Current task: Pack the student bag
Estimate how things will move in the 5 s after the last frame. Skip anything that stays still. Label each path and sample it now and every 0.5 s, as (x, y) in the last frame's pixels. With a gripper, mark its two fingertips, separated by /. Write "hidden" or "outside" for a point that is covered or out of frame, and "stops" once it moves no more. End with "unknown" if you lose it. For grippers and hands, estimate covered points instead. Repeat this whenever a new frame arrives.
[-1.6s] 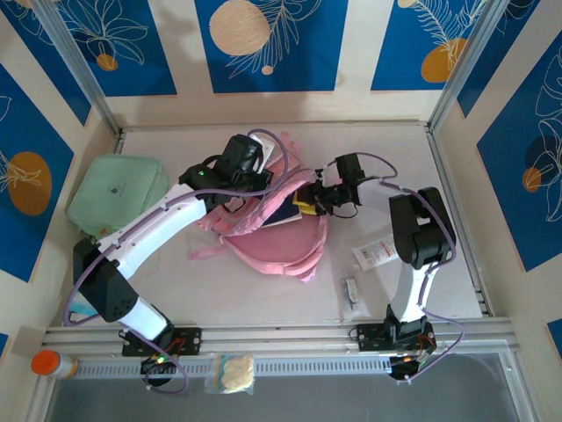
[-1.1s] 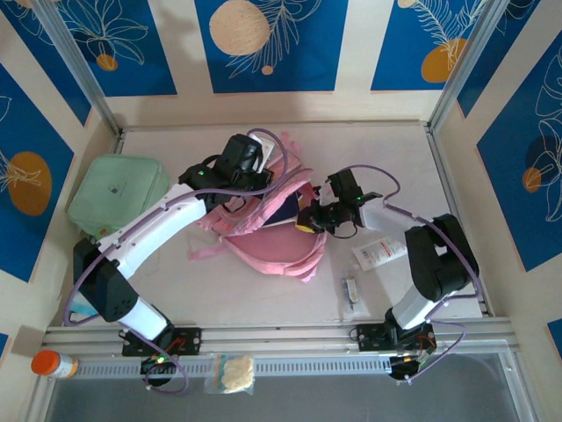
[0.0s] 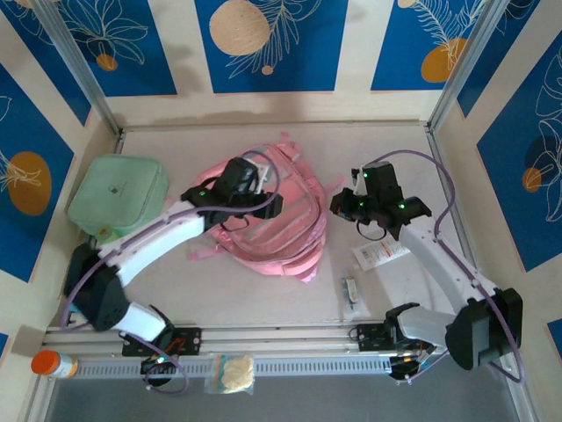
pink backpack: (263, 207) (263, 207) (262, 205) (261, 196) (260, 186) (264, 187) stops
robot's left gripper: (262, 199)/(278, 202) (200, 232)/(216, 224) (205, 232)/(215, 224) (223, 222)/(224, 221) (235, 223)/(236, 222) (240, 225)/(240, 224) (240, 225)/(241, 224) (239, 222)/(240, 221) (240, 222)/(241, 221) (238, 222)/(238, 221) (230, 221)/(231, 220)
robot's right gripper: (332, 206)/(333, 206) (291, 256)/(291, 256) (291, 261)/(291, 261) (303, 234)/(304, 234) (300, 220)/(311, 220) (266, 259)/(277, 254) (250, 249)/(261, 242) (250, 241)/(258, 235) (260, 239)/(260, 239) (267, 245)/(268, 244) (287, 246)/(287, 246)

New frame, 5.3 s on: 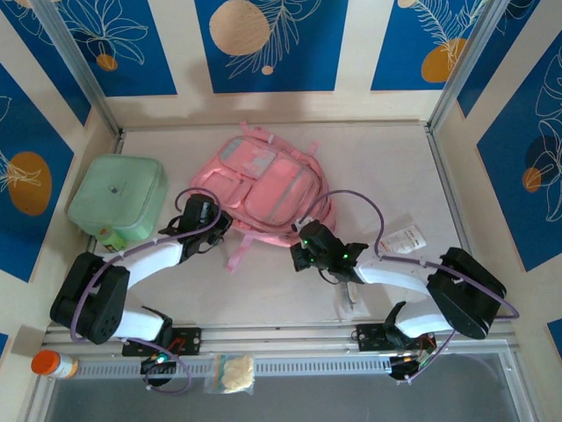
robot's left gripper: (228, 219)/(229, 219) (229, 221)/(229, 220) (228, 220)/(229, 219) (226, 198)/(230, 195) (236, 230)/(247, 219) (258, 236)/(263, 228) (244, 225)/(245, 224) (224, 213)/(231, 207) (241, 235)/(251, 221) (248, 237)/(252, 227) (241, 230)/(241, 230)
robot's right gripper: (296, 248)/(296, 248) (287, 243)/(291, 241) (290, 242)/(291, 241) (289, 244)/(289, 244) (277, 249)/(277, 249) (277, 250)/(277, 250) (293, 248)/(293, 247) (282, 243)/(282, 243) stops

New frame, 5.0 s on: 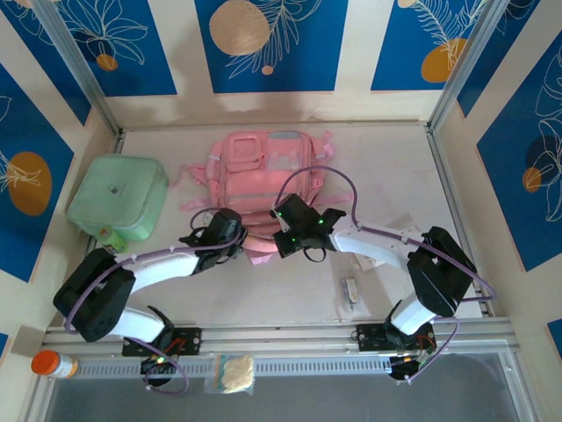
pink backpack: (264, 189) (259, 188) (259, 188) (259, 188) (258, 187) (257, 189) (256, 190) (254, 192) (251, 195) stops
robot's left gripper: (242, 230)/(242, 230) (213, 223)/(213, 223) (213, 223)/(214, 223) (214, 223)/(214, 223) (209, 220)/(209, 220) (194, 214)/(201, 207) (235, 249)/(244, 234) (239, 244)/(241, 239) (215, 240)/(215, 240) (206, 234)/(213, 226) (245, 231)/(252, 226)
robot's right gripper: (282, 242)/(283, 242) (281, 238)/(281, 238) (275, 242)/(277, 241) (269, 243)/(273, 240) (279, 236)/(279, 236) (271, 238)/(271, 238) (270, 240)/(270, 240) (270, 241)/(271, 241) (289, 232)/(290, 232) (288, 229)/(302, 226) (288, 203)/(302, 211)

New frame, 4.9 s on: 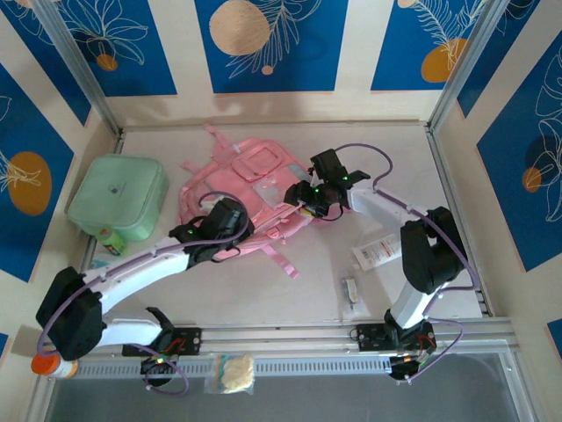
pink backpack: (249, 197) (249, 197) (253, 190) (257, 183) (257, 183) (257, 183) (258, 184) (258, 185) (263, 183) (266, 180) (253, 195)
robot's left gripper: (240, 229)/(248, 224) (254, 235)/(259, 233) (248, 245)/(252, 243) (239, 218)/(244, 216) (273, 213)/(285, 212) (269, 211)/(281, 210) (270, 204)/(278, 203) (271, 202)/(273, 202) (256, 215)/(257, 215) (258, 218)/(258, 218) (278, 221)/(278, 221)
robot's right gripper: (288, 203)/(302, 210) (285, 203)/(295, 210) (289, 199)/(289, 199) (291, 195)/(291, 195) (288, 192)/(288, 193) (289, 193)/(289, 193) (288, 191)/(289, 192) (292, 189)/(292, 189) (301, 187)/(301, 187) (304, 177)/(304, 177) (305, 168)/(313, 179)

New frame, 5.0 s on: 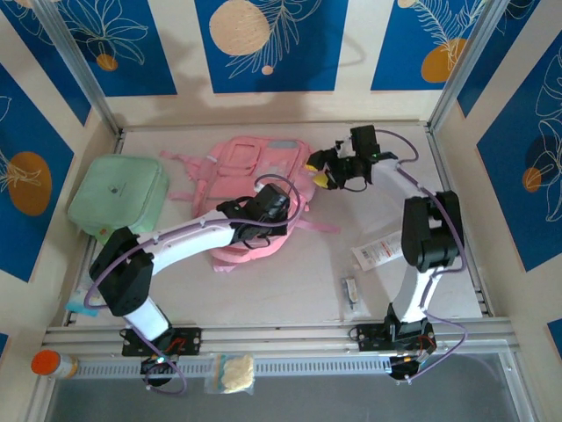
pink backpack: (253, 195) (252, 195) (258, 192) (265, 190) stops
clear stationery packet with white label: (385, 246) (385, 246) (385, 246) (385, 246) (385, 246) (385, 246) (385, 246) (385, 246) (385, 246) (383, 245) (370, 237)
robot's left gripper: (278, 221)/(278, 221) (278, 223)/(278, 223) (249, 235)/(250, 235) (248, 232)/(248, 232) (253, 232)/(253, 232) (250, 231)/(250, 231) (231, 219)/(231, 219) (227, 209)/(228, 209) (244, 225)/(257, 225) (286, 236)/(301, 238) (338, 225)/(356, 229)
robot's right gripper: (305, 167)/(313, 179) (279, 200)/(285, 207) (299, 190)/(299, 190) (299, 189)/(310, 199) (270, 210)/(282, 223) (277, 215)/(277, 215) (299, 188)/(299, 189) (302, 191)/(305, 194) (347, 204)/(366, 220) (395, 222)/(411, 247) (384, 215)/(400, 238)

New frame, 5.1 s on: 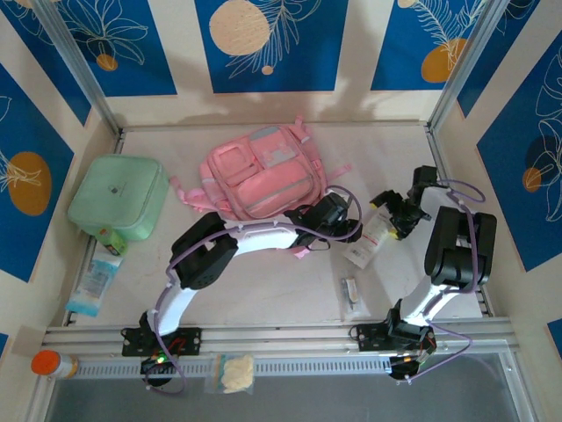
clear stationery packet with white label: (367, 236) (360, 236) (359, 236) (357, 229) (357, 226) (362, 224) (367, 219) (363, 216) (359, 214) (328, 196) (301, 184)
robot's left gripper: (341, 227)/(358, 230) (347, 232)/(352, 233) (347, 236)/(347, 236) (344, 233)/(344, 233) (344, 233)/(344, 233) (340, 231)/(343, 231) (302, 187)/(316, 197) (282, 195)/(294, 208) (285, 201)/(285, 201) (279, 170)/(279, 170) (277, 162)/(277, 162)
robot's right gripper: (375, 210)/(391, 231) (373, 220)/(385, 243) (365, 224)/(377, 246) (359, 216)/(367, 234) (364, 224)/(366, 229) (369, 230)/(369, 230) (370, 215)/(370, 215) (365, 213)/(365, 213) (364, 213)/(364, 213) (341, 197)/(341, 197) (308, 190)/(308, 190)

